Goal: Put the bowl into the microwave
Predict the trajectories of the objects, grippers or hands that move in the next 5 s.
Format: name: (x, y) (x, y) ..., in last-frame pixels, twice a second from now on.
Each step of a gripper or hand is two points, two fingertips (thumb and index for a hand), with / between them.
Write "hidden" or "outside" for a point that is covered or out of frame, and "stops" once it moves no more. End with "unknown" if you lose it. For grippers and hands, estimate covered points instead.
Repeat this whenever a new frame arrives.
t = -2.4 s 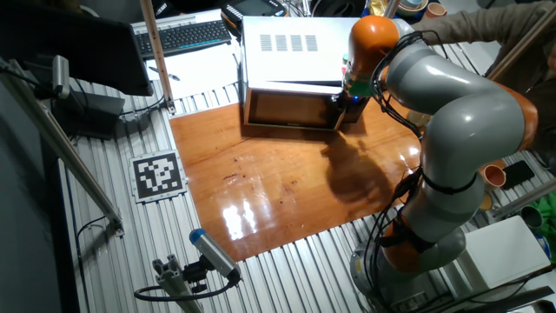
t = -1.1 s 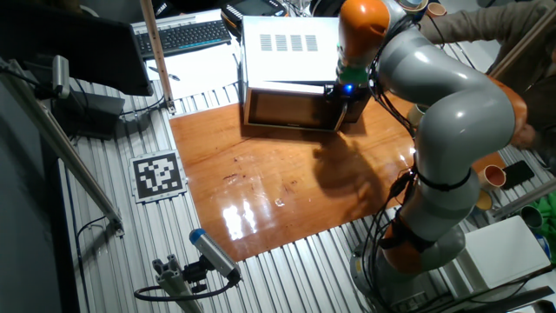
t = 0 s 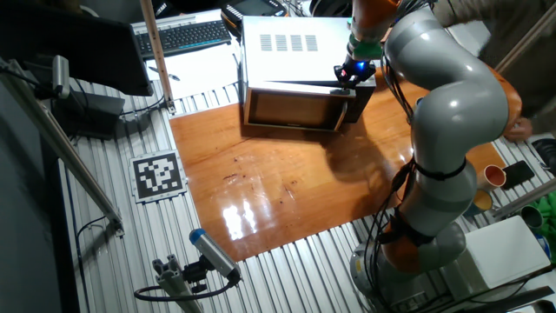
hand on the right: (507, 130)/(505, 137) (483, 52)/(478, 59) outside (375, 94)/(368, 107) (373, 96)/(366, 110) (370, 99)/(361, 114) (369, 99)/(360, 113) (369, 96)/(362, 109) (369, 93)/(363, 105) (369, 91)/(364, 102) (369, 89)/(364, 99)
gripper: (345, 87)/(351, 87) (347, 85)/(347, 85) (345, 86)/(345, 86) (340, 94)/(340, 94) (338, 102)/(338, 102) (338, 98)/(338, 98) (337, 100)/(337, 100) (336, 104)/(336, 104) (337, 100)/(337, 100) stops

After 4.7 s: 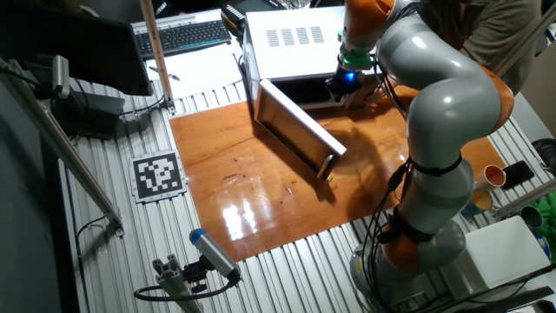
hand on the left: outside outside outside outside outside outside outside outside (208, 11)/(205, 18) (219, 25)/(218, 34) (226, 38)/(225, 47)

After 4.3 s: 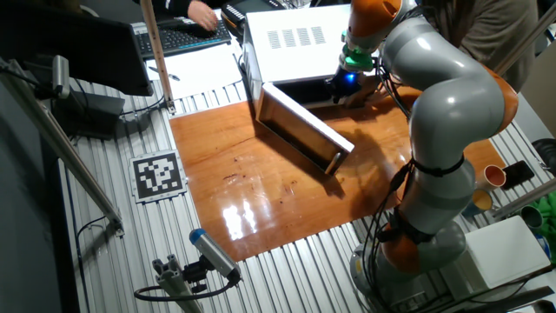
hand on the left: (216, 19)/(215, 29) (223, 33)/(222, 42) (231, 46)/(230, 55) (236, 58)/(235, 66) (233, 58)/(229, 66) (234, 53)/(232, 62) (244, 51)/(241, 60) (237, 46)/(235, 54) (201, 23)/(204, 28) (179, 9)/(185, 13) outside

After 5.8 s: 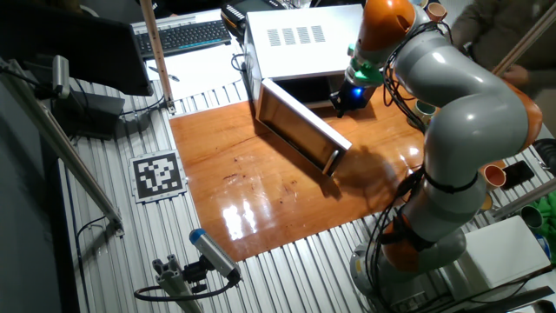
pale green mug: (420, 114) (420, 113) (420, 114) (420, 114) (420, 115) (420, 114) (419, 110) (418, 106) (416, 104) (412, 103) (409, 102)
gripper: (338, 115)/(338, 115) (338, 115)/(338, 115) (333, 122)/(333, 122) (328, 132)/(328, 132) (328, 129)/(328, 129) (337, 118)/(337, 118) (348, 115)/(348, 115) (348, 115)/(348, 115) (349, 115)/(349, 115) (350, 114)/(350, 114) (363, 112)/(363, 112)

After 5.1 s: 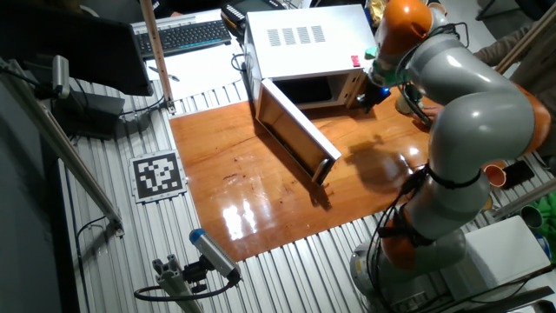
gripper: (363, 111)/(363, 111) (369, 110)/(369, 110) (370, 110)/(370, 110) (369, 109)/(369, 109) (369, 109)/(369, 109) (369, 109)/(369, 109) (369, 109)/(369, 109) (369, 109)/(369, 109) (369, 109)/(369, 109) (381, 103)/(383, 103) (391, 107)/(394, 107)

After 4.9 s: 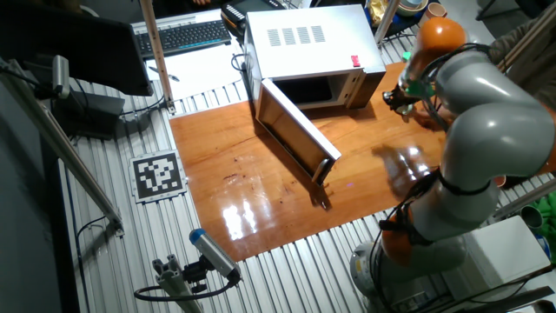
hand on the right: (416, 108)/(409, 115) (416, 105)/(412, 112) (417, 103)/(410, 114) (418, 102)/(406, 116) (415, 103)/(403, 113) (409, 110)/(394, 114) (411, 110)/(397, 115) (413, 110)/(400, 115) (416, 112)/(406, 116) (418, 113)/(411, 117) (418, 114)/(410, 117)
gripper: (389, 108)/(391, 108) (402, 104)/(402, 104) (412, 101)/(412, 101) (413, 99)/(416, 99) (417, 94)/(419, 94) (412, 95)/(416, 96) (402, 98)/(409, 100) (404, 97)/(415, 100) (403, 99)/(409, 101) (401, 102)/(407, 104) (401, 104)/(407, 105)

